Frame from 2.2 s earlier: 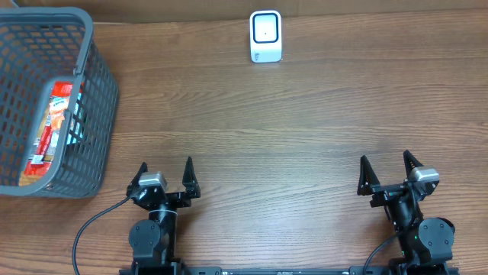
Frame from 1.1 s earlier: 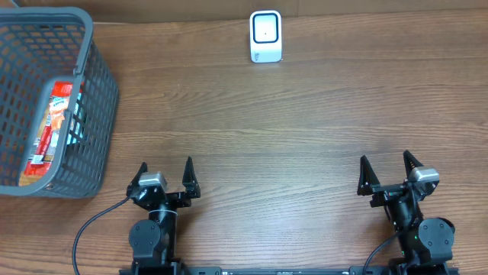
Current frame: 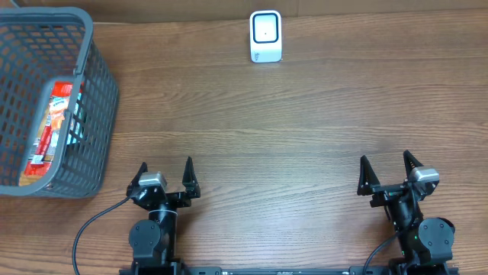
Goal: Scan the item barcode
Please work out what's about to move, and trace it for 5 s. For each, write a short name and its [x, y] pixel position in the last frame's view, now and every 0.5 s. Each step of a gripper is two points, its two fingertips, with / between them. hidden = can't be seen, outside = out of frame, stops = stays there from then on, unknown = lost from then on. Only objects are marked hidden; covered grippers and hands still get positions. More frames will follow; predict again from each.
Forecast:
robot's left gripper: [149, 164]/[187, 160] [149, 164]/[187, 160] [149, 164]/[187, 160] [149, 164]/[187, 160] [149, 164]/[187, 160] [149, 164]/[187, 160] [152, 164]/[190, 161] [143, 165]/[185, 164] [155, 145]/[197, 147] [123, 73]/[173, 73] [3, 84]/[55, 60]

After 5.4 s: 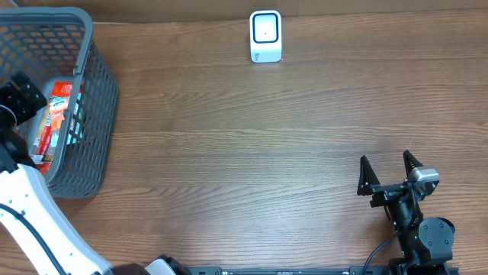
teal and orange snack packet: [65, 120] [65, 120] [65, 120] [64, 118] [57, 109] [29, 75] [21, 35] [135, 50] [262, 110] [301, 146] [304, 154]
small jar with green lid: hidden hidden hidden hidden hidden [46, 93] [41, 45] [164, 71] [262, 131] [293, 160] [296, 165]
robot's left gripper: outside/[25, 80] [16, 113]/[55, 97] [48, 123]/[81, 111] [65, 131]/[89, 121] [67, 126]/[84, 120] [29, 96]/[48, 88] [5, 39]/[30, 32] [146, 69]/[169, 70] [255, 124]/[272, 136] [294, 151]/[304, 166] [292, 153]/[304, 169]

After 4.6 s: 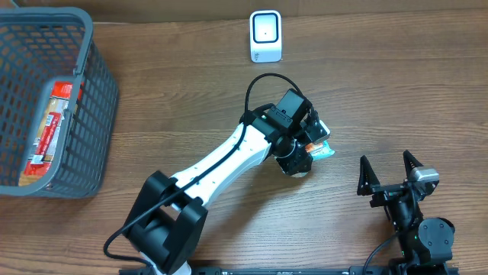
teal and orange snack packet: [307, 150] [303, 154] [302, 155] [300, 156] [300, 156] [293, 148] [278, 149] [265, 162] [257, 169] stops
robot's left gripper: [295, 151]/[305, 166] [291, 152]/[304, 170] [287, 150]/[306, 177] [292, 140]/[313, 168] [296, 148]/[307, 163] [297, 142]/[306, 153] [258, 135]/[271, 141] [250, 157]/[262, 159] [247, 171]/[272, 173] [251, 144]/[281, 146] [252, 118]/[285, 120]

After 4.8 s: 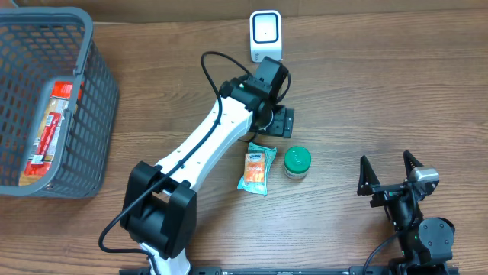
robot's left gripper: [256, 127]/[288, 129] [238, 115]/[274, 115] [253, 132]/[285, 136] [267, 130]/[301, 135] [278, 134]/[314, 141] [286, 143]/[322, 154] [283, 157]/[307, 164] [294, 146]/[311, 162] [297, 136]/[328, 157] [289, 150]/[327, 153] [288, 162]/[318, 158]

